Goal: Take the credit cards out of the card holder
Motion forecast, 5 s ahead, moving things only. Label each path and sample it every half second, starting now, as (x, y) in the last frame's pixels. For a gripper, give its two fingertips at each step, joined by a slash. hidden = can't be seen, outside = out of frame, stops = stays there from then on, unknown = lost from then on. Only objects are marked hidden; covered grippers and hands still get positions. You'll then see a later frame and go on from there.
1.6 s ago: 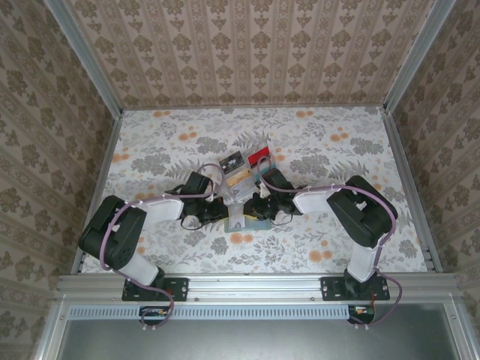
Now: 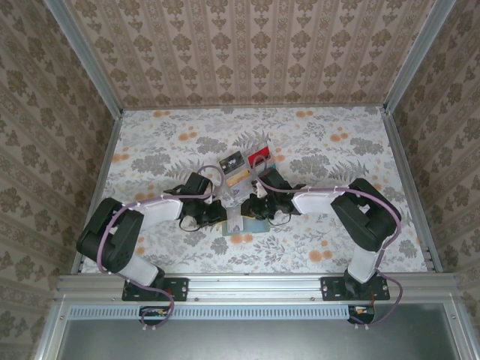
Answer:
white credit card: (235, 219) (235, 219) (236, 219) (238, 219) (240, 219) (242, 218) (250, 216) (260, 191) (258, 177) (257, 173) (249, 181)
robot's left gripper: (224, 220)/(226, 219) (225, 220)/(227, 219) (224, 220)/(227, 218) (222, 219)/(225, 218) (223, 215)/(227, 214) (229, 220)/(231, 219) (229, 217)/(234, 216) (235, 190)/(249, 185) (252, 173)/(259, 170) (254, 169)/(254, 169) (242, 169)/(243, 169)
robot's right gripper: (241, 214)/(244, 215) (242, 217)/(244, 218) (244, 216)/(245, 216) (250, 216)/(250, 216) (245, 215)/(250, 217) (245, 215)/(248, 216) (253, 214)/(254, 214) (268, 186)/(268, 186) (266, 172)/(266, 173) (266, 172)/(268, 175) (273, 179)/(289, 190)

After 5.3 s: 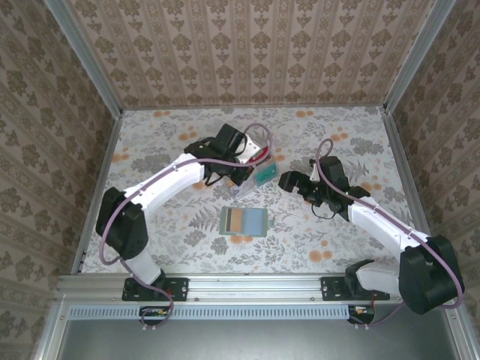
robot's left gripper: (248, 173)/(248, 173) (247, 176)/(247, 177) (246, 180)/(246, 180) (244, 179)/(246, 182) (236, 170)/(243, 177) (183, 170)/(208, 175) (167, 193)/(192, 187) (182, 205)/(202, 195) (203, 212)/(215, 205) (221, 220)/(230, 216) (225, 218)/(231, 215)
robot's right gripper: (281, 182)/(300, 192) (282, 183)/(302, 193) (282, 184)/(302, 194) (281, 186)/(300, 196) (278, 187)/(298, 196) (237, 207)/(258, 206) (238, 221)/(257, 219) (243, 221)/(259, 218) stops

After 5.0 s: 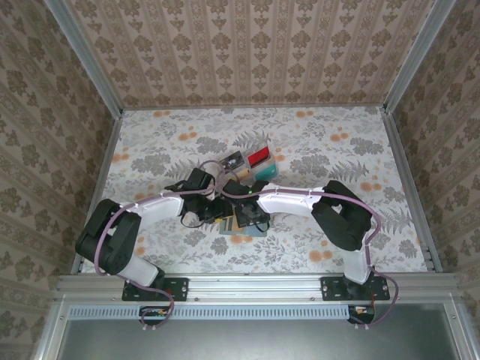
orange credit card: (239, 220) (239, 220) (239, 220) (239, 220) (241, 220) (245, 220) stops
robot's left gripper: (225, 218)/(231, 215) (225, 218)/(232, 216) (230, 217)/(234, 216) (232, 215)/(233, 215) (231, 215)/(238, 213) (247, 211)/(254, 209) (234, 209)/(240, 206) (235, 214)/(239, 212) (238, 218)/(241, 217) (241, 218)/(244, 217) (241, 216)/(241, 216)
robot's right gripper: (246, 221)/(259, 218) (246, 221)/(259, 218) (246, 221)/(259, 218) (245, 221)/(259, 217) (249, 199)/(272, 198) (267, 193)/(288, 196) (258, 204)/(268, 204) (255, 216)/(261, 216) stops

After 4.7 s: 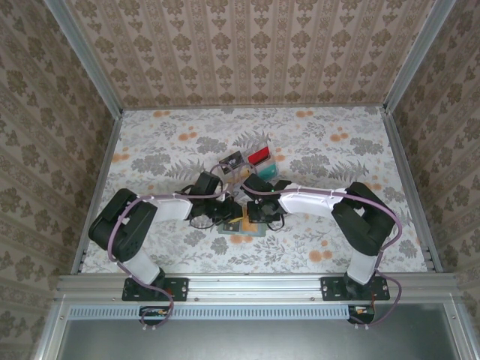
orange credit card: (249, 219) (245, 218) (233, 209) (234, 196) (234, 191) (232, 185) (231, 178) (232, 178) (234, 174) stops
robot's left gripper: (242, 217)/(244, 216) (238, 215)/(238, 215) (223, 206)/(223, 206) (226, 193)/(226, 193) (226, 188)/(226, 188) (220, 181)/(222, 178) (221, 180)/(223, 176) (224, 177)/(225, 176) (226, 171)/(226, 171) (237, 171)/(237, 171) (240, 170)/(240, 170)
robot's right gripper: (254, 219)/(259, 218) (254, 219)/(259, 218) (243, 210)/(256, 211) (236, 192)/(247, 200) (236, 190)/(238, 193) (235, 185)/(236, 185) (234, 180)/(234, 180) (233, 180)/(233, 181) (238, 178)/(246, 189) (267, 180)/(284, 191) (277, 182)/(295, 193)

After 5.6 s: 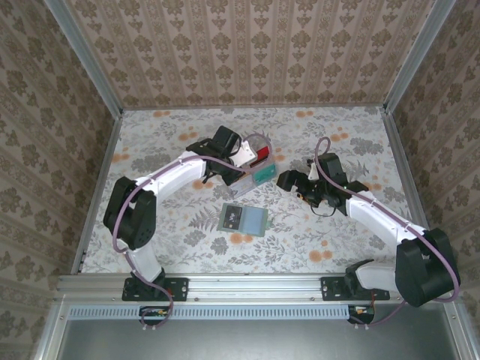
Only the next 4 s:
robot's left gripper: (238, 173)/(238, 173) (235, 169)/(238, 174) (225, 155)/(237, 165) (177, 167)/(205, 169) (166, 193)/(190, 183) (166, 196)/(189, 185) (168, 197)/(191, 185) (191, 204)/(206, 197) (224, 218)/(228, 216)
robot's right gripper: (279, 183)/(297, 194) (280, 183)/(299, 194) (281, 183)/(300, 195) (258, 192)/(279, 197) (234, 210)/(254, 208) (230, 221)/(250, 214) (237, 228)/(255, 217) (237, 212)/(257, 208) (245, 213)/(251, 214)

